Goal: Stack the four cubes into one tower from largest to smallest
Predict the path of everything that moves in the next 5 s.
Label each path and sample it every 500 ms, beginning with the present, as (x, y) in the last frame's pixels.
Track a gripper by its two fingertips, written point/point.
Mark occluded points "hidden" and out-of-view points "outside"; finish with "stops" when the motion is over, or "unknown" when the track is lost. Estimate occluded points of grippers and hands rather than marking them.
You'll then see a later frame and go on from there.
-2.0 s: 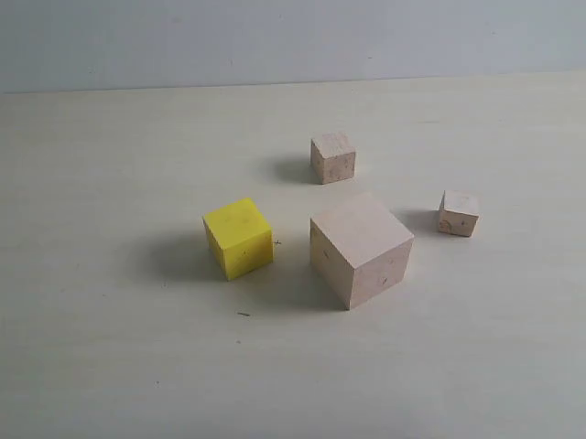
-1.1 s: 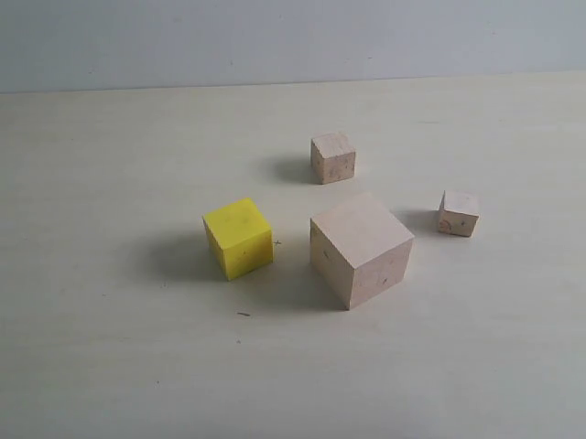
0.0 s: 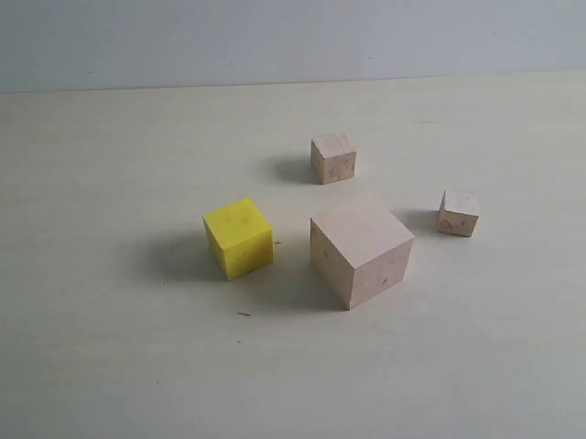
large wooden cube: (361, 250) (361, 250) (361, 250) (361, 250) (352, 243) (332, 227) (311, 211) (305, 207) (304, 204) (305, 204) (299, 205)
robot's right gripper: outside (582, 67)/(582, 67) (487, 139)/(487, 139) (452, 179)/(453, 179) (418, 269)/(418, 269) (384, 276)/(384, 276) (343, 224)/(343, 224) (343, 214)/(343, 214) (341, 191)/(341, 191) (339, 193)/(339, 193) (331, 195)/(331, 195)

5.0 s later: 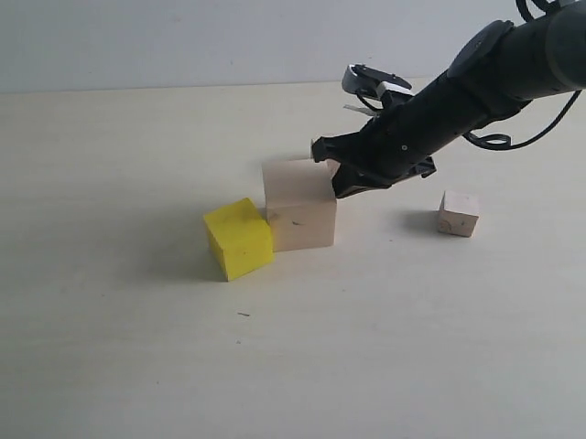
yellow cube: (238, 238) (234, 240) (234, 240) (234, 240) (234, 240) (234, 240) (234, 240) (234, 240) (223, 240) (182, 243) (189, 161)
robot's left gripper: outside outside outside (63, 191)/(64, 191) (144, 165)/(178, 192) (197, 187)/(220, 242) (220, 190)/(242, 243) (221, 216)/(243, 266) (226, 213)/(244, 253) (168, 235)/(184, 278) (193, 107)/(202, 155)
robot's right gripper: (331, 195)/(331, 195) (329, 201)/(329, 201) (389, 104)/(389, 104) (438, 2)/(439, 2) (535, 47)/(536, 47) (576, 61)/(576, 61) (556, 93)/(556, 93) stops

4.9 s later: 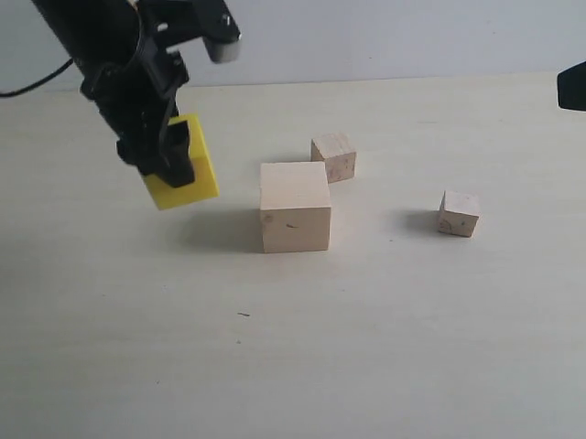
yellow cube: (179, 163) (233, 156) (287, 149) (288, 160) (288, 168) stops
robot's left gripper: (175, 135)/(186, 184) (263, 101)/(265, 150) (289, 126)/(290, 172) (293, 132)/(295, 176) (288, 143)/(292, 193) (282, 113)/(289, 178) (275, 66)/(292, 118) (286, 166)/(287, 166) (285, 219)/(285, 220) (282, 216)/(282, 217) (288, 207)/(288, 207)

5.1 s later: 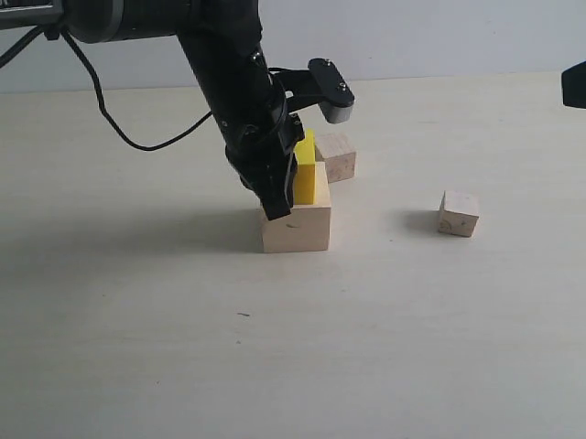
robot's left gripper: (284, 206)/(284, 207) (291, 212)/(291, 213) (305, 203)/(305, 204) (310, 194)/(310, 194) (315, 196)/(315, 196) (319, 47)/(320, 48) (247, 43)/(247, 43) (125, 31)/(126, 32) outside outside outside
robot's right gripper: (560, 90)/(560, 90) (560, 90)/(560, 90) (560, 90)/(560, 90) (560, 90)/(560, 90) (560, 90)/(560, 90) (532, 58)/(533, 58) (422, 53)/(423, 53) (376, 56)/(376, 56) (334, 94)/(367, 95) (318, 109)/(356, 112) (303, 124)/(341, 121)

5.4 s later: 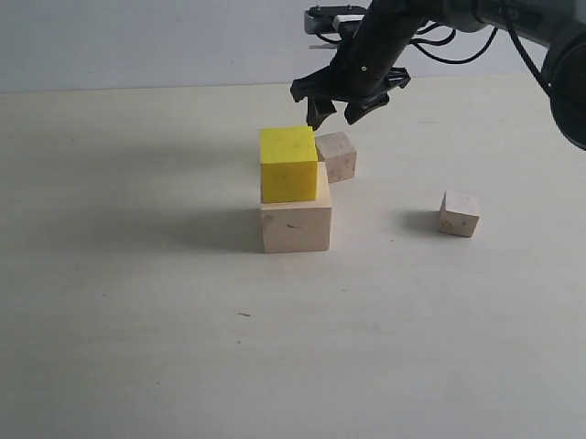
medium wooden cube: (333, 157) (344, 153) (347, 133) (341, 91) (335, 48) (311, 87) (295, 108) (293, 106) (292, 110) (289, 114) (285, 119)
robot's left gripper: outside outside outside outside outside (2, 2)/(3, 3) (3, 3)/(4, 3) (3, 3)/(4, 3) (9, 5)/(10, 6) stops
robot's right gripper: (313, 126)/(351, 121) (310, 148)/(348, 144) (366, 112)/(402, 103) (330, 31)/(350, 8) (312, 55)/(332, 28) (309, 95)/(311, 59) (286, 138)/(282, 100) (275, 127)/(275, 88) (277, 139)/(277, 102) (275, 139)/(275, 102) (267, 146)/(270, 111)

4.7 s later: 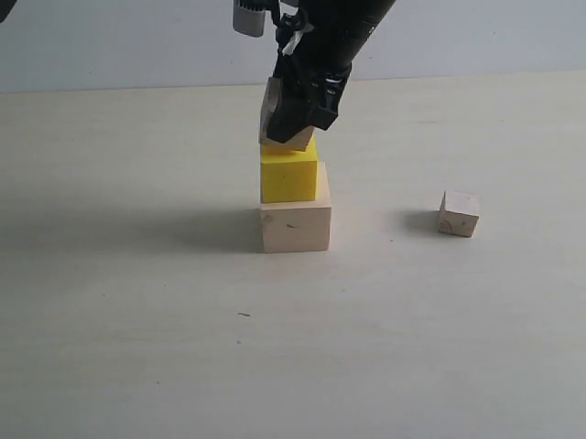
robot's left gripper: (9, 6)/(10, 6) (9, 6)/(10, 6) (10, 6)/(11, 7) (12, 7)/(13, 7) (45, 87)/(46, 88) (130, 104)/(130, 105) (190, 93)/(191, 93) (220, 112)/(221, 112) (233, 122)/(234, 122) (242, 123)/(242, 123) (242, 123)/(243, 123)
robot's right gripper: (272, 138)/(272, 101) (267, 145)/(270, 111) (266, 150)/(273, 107) (260, 121)/(277, 80) (281, 61)/(282, 60) (352, 11)/(353, 11) (363, 78)/(363, 78) (347, 99)/(347, 99) (338, 105)/(338, 105) (331, 104)/(331, 104) (318, 108)/(319, 108)

